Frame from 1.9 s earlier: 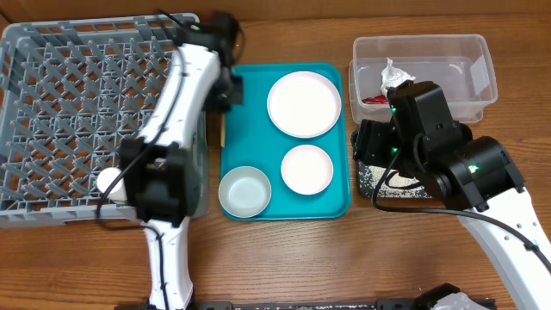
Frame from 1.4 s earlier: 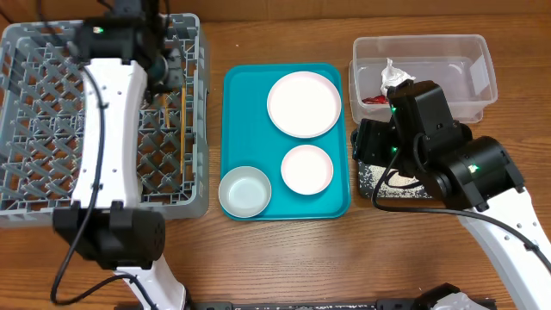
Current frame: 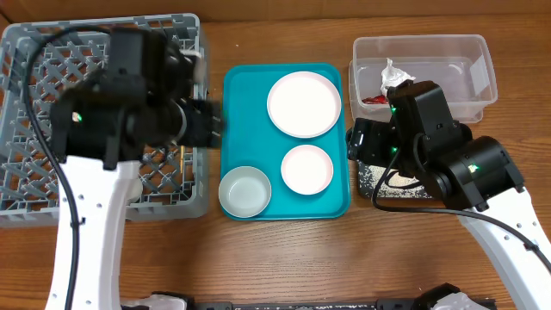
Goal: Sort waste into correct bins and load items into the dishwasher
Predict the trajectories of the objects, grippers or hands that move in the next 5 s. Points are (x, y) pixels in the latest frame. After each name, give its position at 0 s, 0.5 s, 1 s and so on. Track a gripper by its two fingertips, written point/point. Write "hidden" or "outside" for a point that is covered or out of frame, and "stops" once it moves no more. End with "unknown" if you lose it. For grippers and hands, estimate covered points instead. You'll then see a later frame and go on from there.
small pink bowl: (307, 170) (307, 170) (307, 170) (307, 170) (274, 145) (242, 121) hidden (143, 96) (147, 95) (145, 89) (145, 90)
robot's left gripper: (185, 125)/(233, 130) (218, 139)/(260, 140) (266, 158)/(296, 162) (273, 154)/(296, 157) (284, 159)/(284, 159) (230, 120)/(230, 121) (123, 97)/(123, 97) (134, 95)/(134, 95) (139, 87)/(139, 87) (133, 82)/(133, 82) (133, 87)/(133, 87)

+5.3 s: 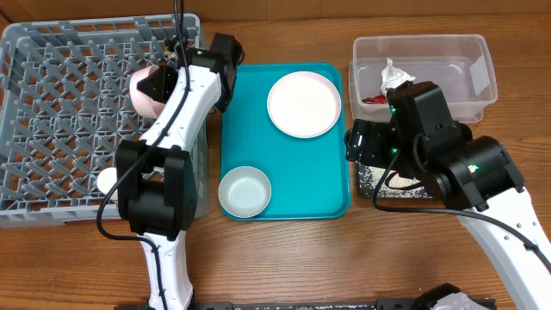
small pink bowl: (150, 91) (168, 99) (174, 108) hidden (176, 111) (176, 111) (176, 111) (176, 111) hidden (176, 111) (176, 111)
pale grey bowl: (244, 191) (244, 191) (244, 191) (244, 191) (244, 191) (247, 188) (255, 180) (238, 157) (131, 94) (74, 104) (91, 97)
robot's left gripper: (141, 87)/(141, 87) (151, 93)/(168, 101) (156, 94)/(201, 101) (186, 147)/(223, 147) (206, 198)/(233, 196) (229, 192)/(244, 190) (238, 191)/(242, 191) (226, 157)/(226, 157) (100, 107)/(101, 107) (57, 117)/(57, 116) (69, 97)/(69, 97)

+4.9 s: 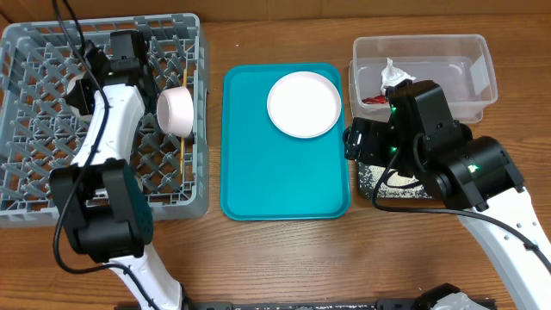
pale grey bowl: (88, 97) (98, 95) (94, 98) (100, 97) (116, 102) (131, 107) (137, 109) (137, 109) (137, 109) hidden (137, 109)
pink plate: (304, 104) (304, 104) (304, 104) (304, 104) (304, 104) (304, 104) (304, 104) (306, 115) (285, 117) (155, 89) (41, 81)
robot's left gripper: (68, 100)/(68, 100) (83, 94)/(83, 94) (72, 98)/(72, 98) (82, 97)/(85, 98) (88, 88)/(111, 94) (121, 92)/(164, 94) (251, 94)/(282, 96) (273, 126)/(286, 124) (249, 124)/(249, 124) (122, 80)/(123, 80) (10, 94)/(10, 93)

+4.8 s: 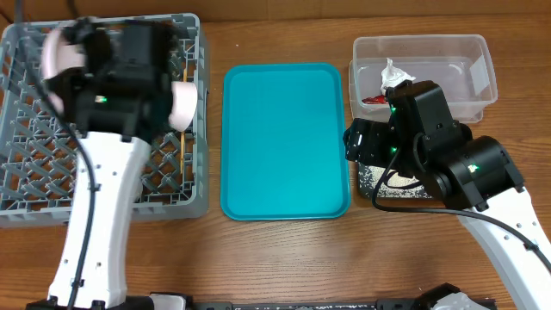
pink plate: (66, 72) (27, 85) (52, 82) (65, 86) (69, 86) (77, 93) stops
robot's left gripper: (46, 88)/(46, 88) (6, 91)/(6, 91) (33, 75)/(34, 75) (41, 74)/(41, 74) (37, 78)/(37, 78) (49, 85)/(49, 85) (88, 73)/(92, 75) (84, 71)/(104, 81) (105, 60)/(133, 75) (104, 82)/(149, 81) (121, 133)/(185, 138)
robot's right gripper: (348, 139)/(388, 146) (348, 140)/(388, 147) (347, 136)/(386, 143) (347, 134)/(386, 141) (347, 135)/(386, 142) (347, 135)/(386, 142) (347, 136)/(386, 143) (349, 138)/(386, 145) (350, 141)/(386, 147) (350, 140)/(386, 147) (366, 125)/(413, 128)

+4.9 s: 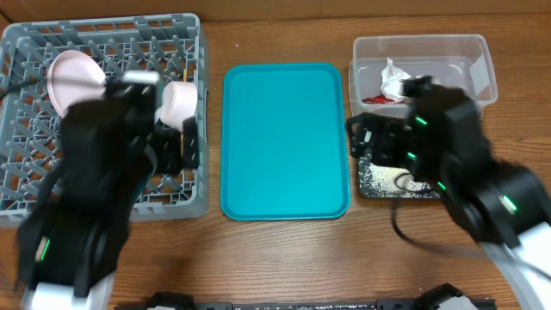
robot's left gripper: (130, 122)/(191, 126) (133, 149)/(195, 155) (139, 176)/(198, 182) (140, 177)/(198, 183) (140, 177)/(198, 183) (140, 177)/(198, 183) (139, 176)/(198, 181) (128, 139)/(184, 139) (130, 174)/(182, 171) (149, 183)/(195, 180) (149, 183)/(195, 180)
robot's right gripper: (354, 125)/(401, 131) (378, 136)/(426, 138) (401, 116)/(455, 117) (415, 159)/(458, 162) (414, 168)/(457, 169) (411, 172)/(452, 174) stops

